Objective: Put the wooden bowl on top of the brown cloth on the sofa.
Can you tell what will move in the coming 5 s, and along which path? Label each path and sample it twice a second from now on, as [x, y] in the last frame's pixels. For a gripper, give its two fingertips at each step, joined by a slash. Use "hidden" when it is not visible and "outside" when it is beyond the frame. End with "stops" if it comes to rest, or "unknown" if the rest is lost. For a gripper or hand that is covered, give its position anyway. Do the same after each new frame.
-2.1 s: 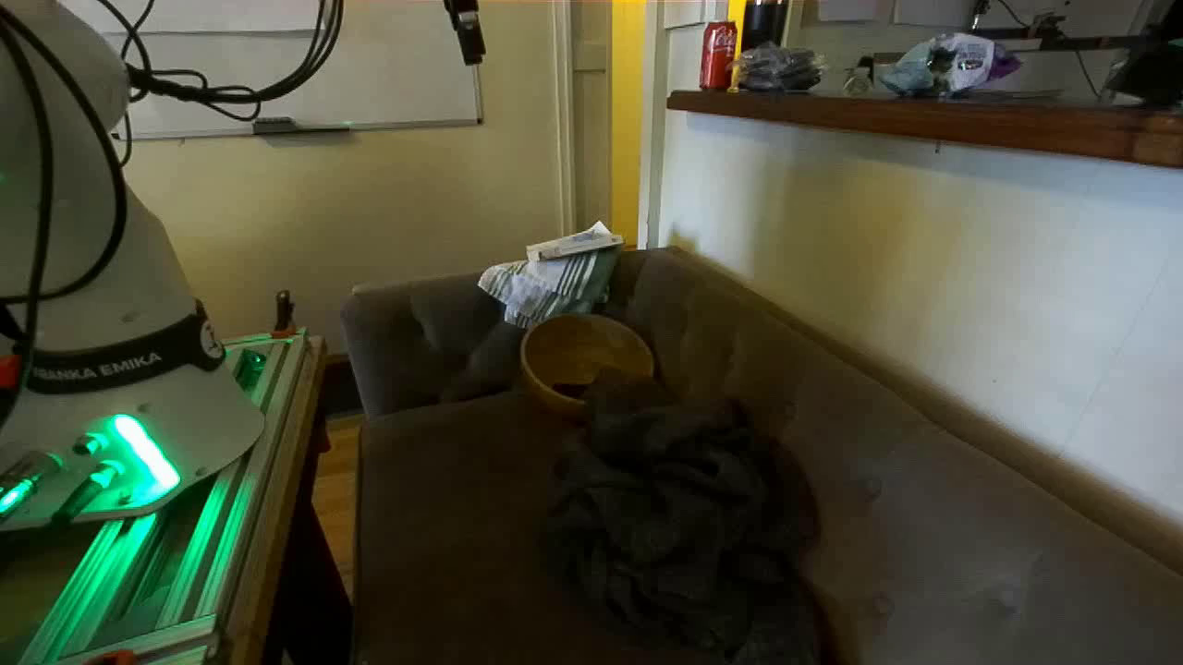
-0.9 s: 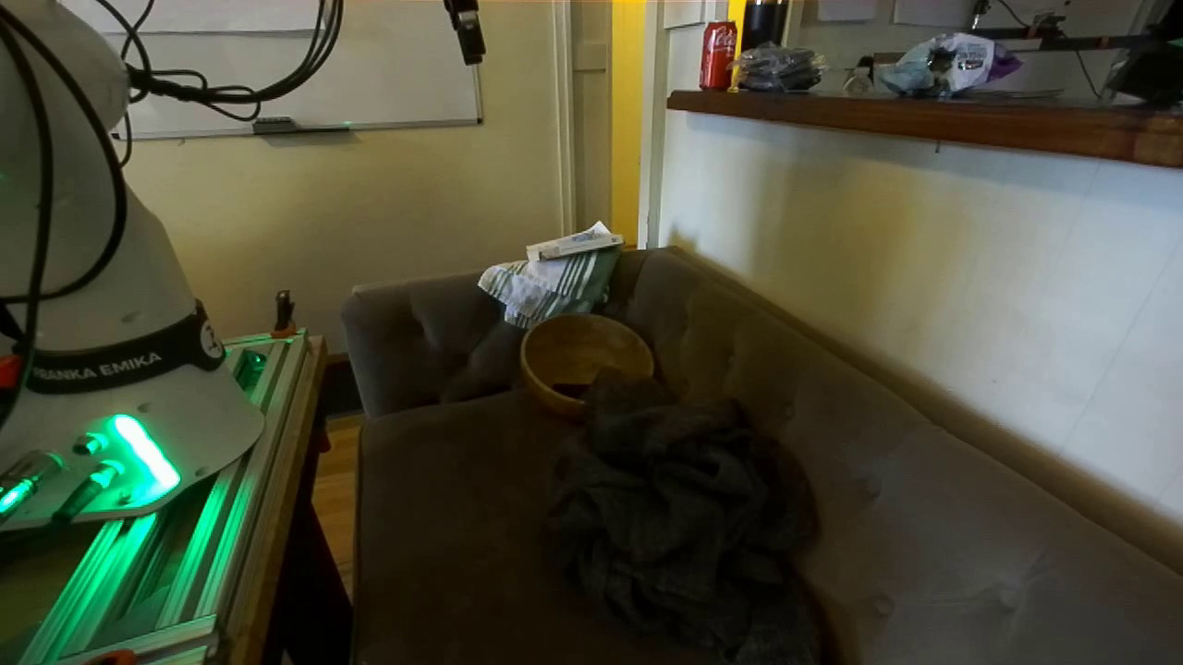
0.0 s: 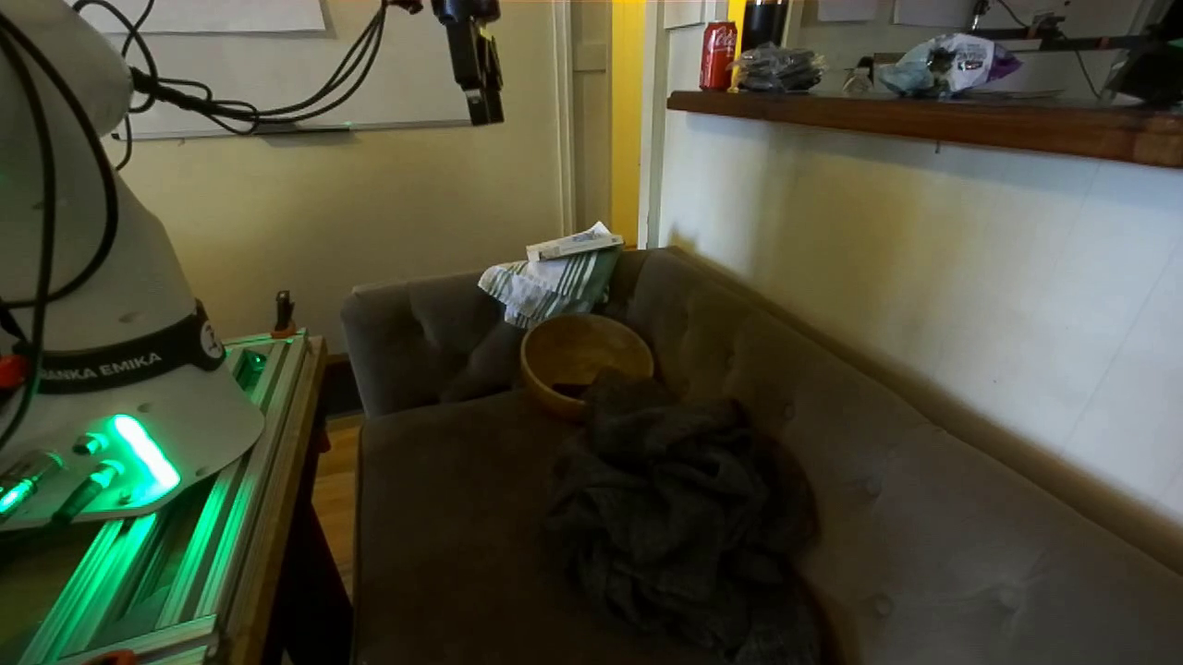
gripper: [485, 126]/[500, 124] [530, 224]/[543, 203] [517, 270]/[529, 242] [529, 287]/[549, 259] [515, 353]/[549, 329] [516, 374]/[550, 352] [521, 387]/[555, 364] [522, 401]/[554, 378] [534, 403]/[553, 389] [543, 402]/[549, 398] [550, 397]/[556, 392]

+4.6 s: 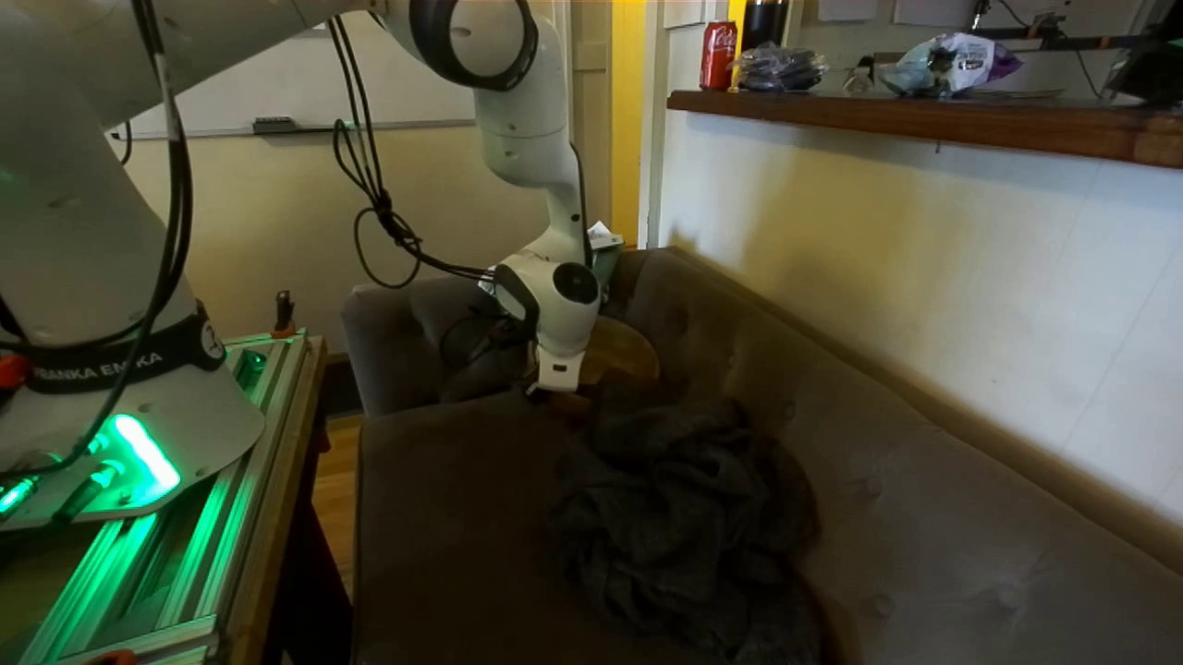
wooden bowl: [593, 368] [598, 363] [601, 353] [601, 335] [601, 317] [643, 321] [715, 338] [713, 361] [683, 386] [694, 414] [680, 449]
black remote control: [591, 392] [596, 382] [599, 371] [601, 355] [602, 339] [644, 346] [714, 368] [711, 390] [679, 412] [687, 440] [677, 476]
gripper: [544, 403]/[550, 398] [553, 395]/[559, 390] [568, 379]/[574, 373] [555, 369]/[562, 363] [537, 348]/[544, 341] [544, 347]/[551, 340] [616, 355]/[625, 347] [622, 412]/[634, 404] [582, 408]/[591, 401] [615, 436]/[625, 430] [579, 470]/[591, 464]

